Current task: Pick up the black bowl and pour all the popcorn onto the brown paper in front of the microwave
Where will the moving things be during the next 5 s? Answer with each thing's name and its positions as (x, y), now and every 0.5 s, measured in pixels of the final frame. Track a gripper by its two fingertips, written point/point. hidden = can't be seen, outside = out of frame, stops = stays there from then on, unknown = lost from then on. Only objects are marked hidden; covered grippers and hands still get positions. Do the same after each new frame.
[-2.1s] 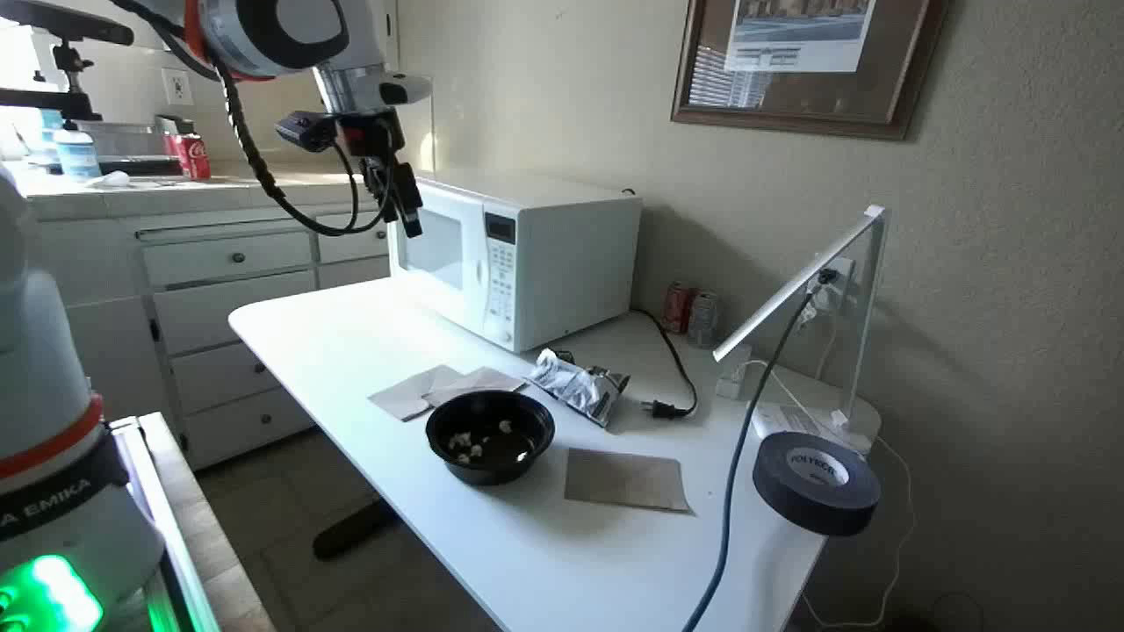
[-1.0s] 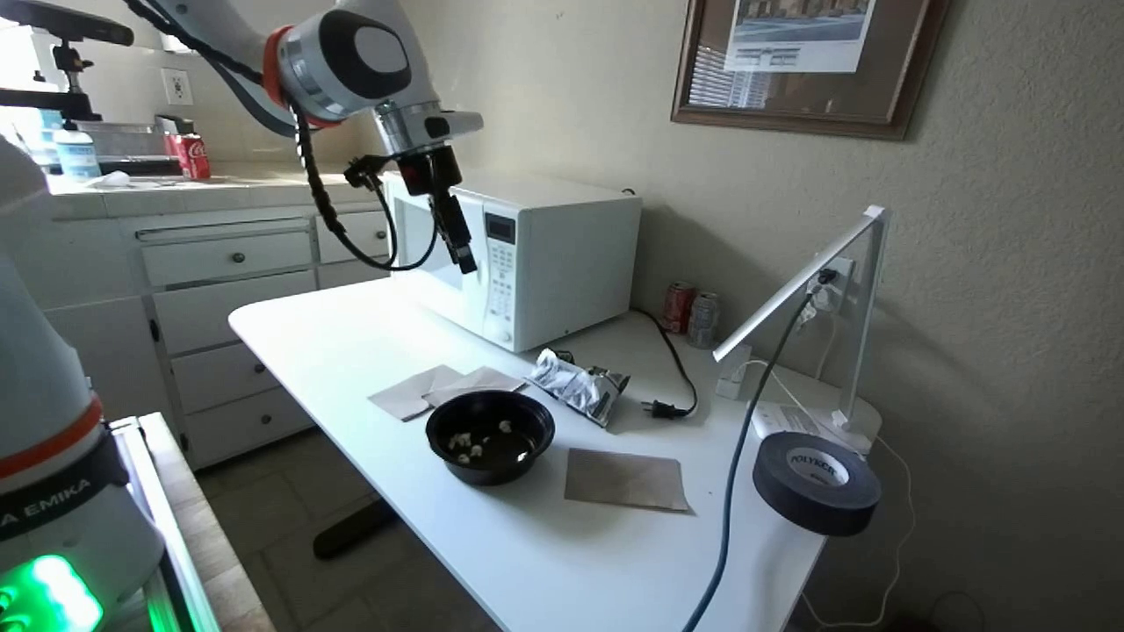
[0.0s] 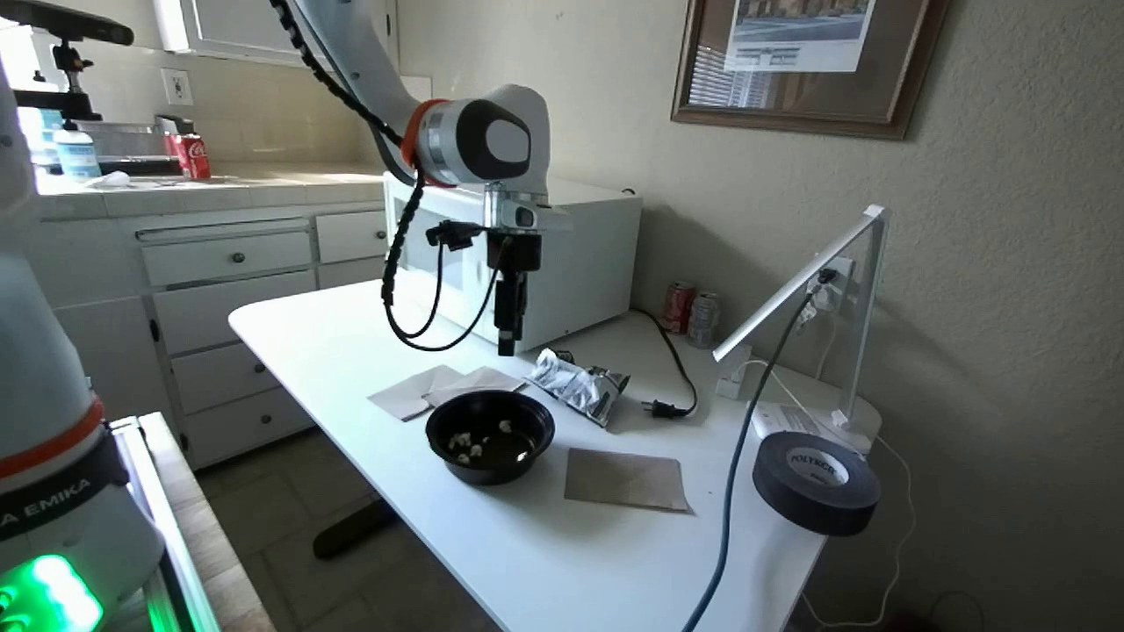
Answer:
black bowl: (490, 437) (490, 437) (490, 437) (490, 437) (490, 437) (490, 437) (495, 438) (517, 443) (514, 436) (511, 406) (518, 369)
popcorn piece: (504, 425) (504, 425) (504, 425) (504, 425) (504, 425) (504, 425) (507, 425) (515, 429) (514, 422) (518, 394) (532, 356)
popcorn piece: (460, 441) (460, 441) (460, 441) (460, 441) (460, 441) (460, 441) (465, 443) (489, 460) (484, 453) (483, 420) (494, 384)
popcorn piece: (476, 451) (476, 451) (476, 451) (476, 451) (476, 451) (476, 451) (482, 452) (516, 460) (515, 454) (513, 422) (515, 383)
gripper: (509, 354)/(516, 340) (534, 387)/(546, 366) (521, 412)/(540, 390) (518, 415)/(538, 393) (523, 422)/(542, 397) (528, 425)/(544, 403) (535, 425)/(542, 414) (541, 422)/(542, 420) (538, 424)/(539, 422) (544, 390)/(546, 389) (554, 353)/(557, 352)

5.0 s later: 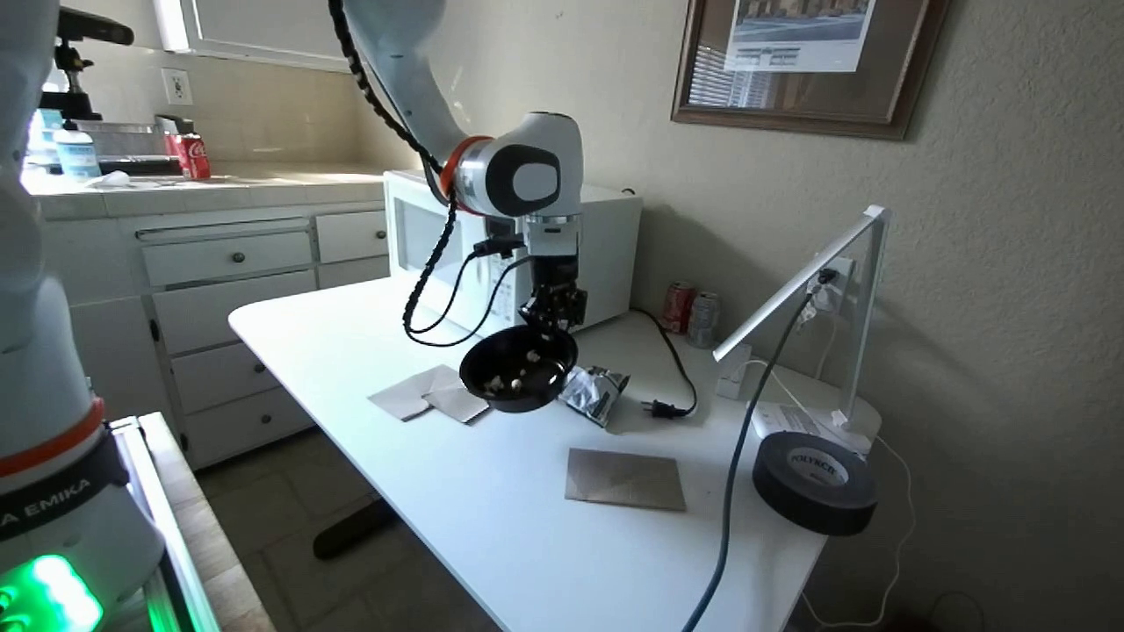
black bowl: (518, 369) (516, 354) (521, 350) (524, 348) (526, 342) (527, 335) (530, 326) (535, 317) (539, 307) (506, 328) (500, 327)
popcorn piece: (532, 356) (534, 342) (514, 353) (511, 359) (512, 354) (514, 347) (519, 339) (524, 331) (529, 323) (496, 343) (487, 343)
popcorn piece: (494, 384) (497, 375) (505, 369) (509, 367) (511, 362) (512, 356) (516, 348) (520, 339) (523, 330) (489, 351) (483, 350)
popcorn piece: (515, 383) (500, 374) (508, 371) (512, 369) (513, 363) (514, 356) (518, 348) (521, 339) (525, 330) (492, 350) (485, 350)
gripper: (554, 353)/(557, 352) (553, 334)/(555, 333) (559, 326)/(561, 324) (560, 322)/(562, 320) (562, 321)/(564, 319) (562, 307)/(564, 305) (566, 294)/(569, 292) (569, 285)/(571, 283) (572, 277)/(574, 275) (542, 295)/(544, 293) (534, 291)/(536, 290)

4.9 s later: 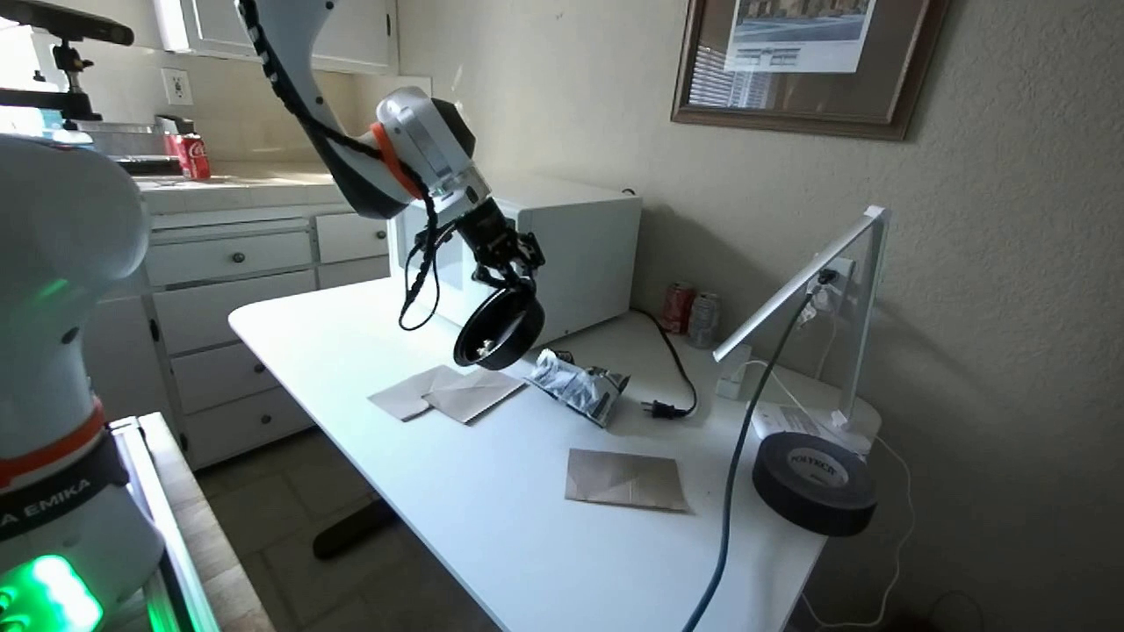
gripper: (530, 299)/(532, 297) (530, 291)/(532, 289) (528, 289)/(530, 287) (526, 286)/(528, 284) (515, 312)/(517, 310) (519, 304)/(521, 301) (518, 301)/(519, 298) (511, 293)/(513, 290) (505, 293)/(506, 290) (508, 292)/(510, 289) (509, 284)/(510, 281)

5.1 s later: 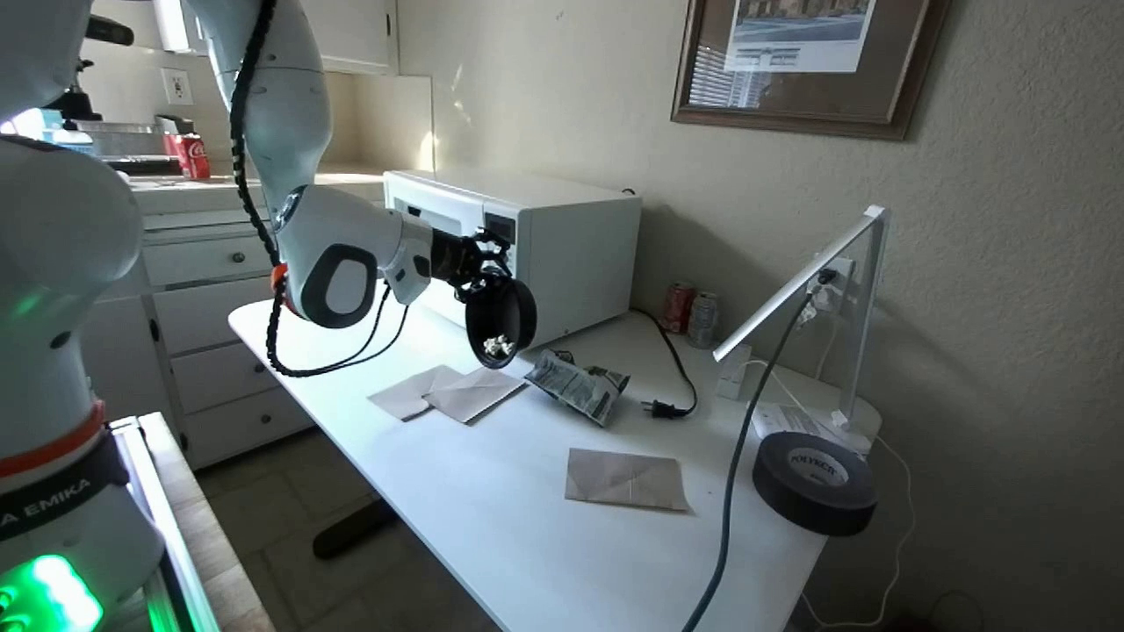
popcorn piece: (490, 348) (488, 349) (488, 350) (488, 352) (488, 353) (498, 365) (499, 409) stops
popcorn piece: (497, 351) (495, 353) (495, 353) (494, 354) (494, 355) (496, 353) (485, 374) stops
gripper: (510, 279)/(511, 276) (509, 280)/(510, 277) (516, 272)/(517, 269) (513, 281)/(514, 279) (514, 281)/(516, 279) (526, 254)/(527, 251) (518, 270)/(519, 267) (515, 274)/(516, 271) (515, 274)/(516, 271) (523, 261)/(524, 258) (522, 264)/(523, 261)

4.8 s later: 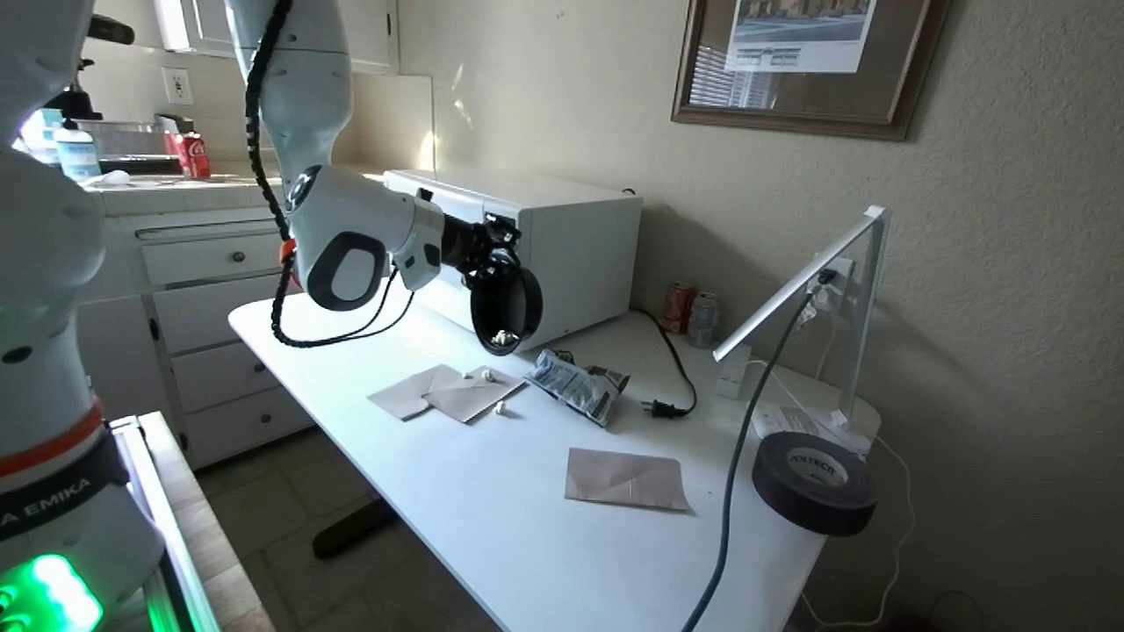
black bowl: (506, 311) (514, 298) (504, 313) (500, 329) (510, 334) (516, 361) (513, 388) (505, 410) (502, 425) stops
popcorn piece: (502, 337) (511, 324) (498, 340) (489, 357) (495, 362) (497, 389) (487, 412) (472, 427) (465, 435) stops
gripper: (519, 266)/(520, 264) (526, 252)/(527, 249) (514, 273)/(515, 271) (515, 288)/(516, 285) (534, 290)/(536, 288) (552, 323)/(554, 321) (551, 371)/(553, 369) (554, 386)/(557, 385) (535, 409)/(564, 392) (511, 421)/(562, 395) (476, 438)/(531, 417)

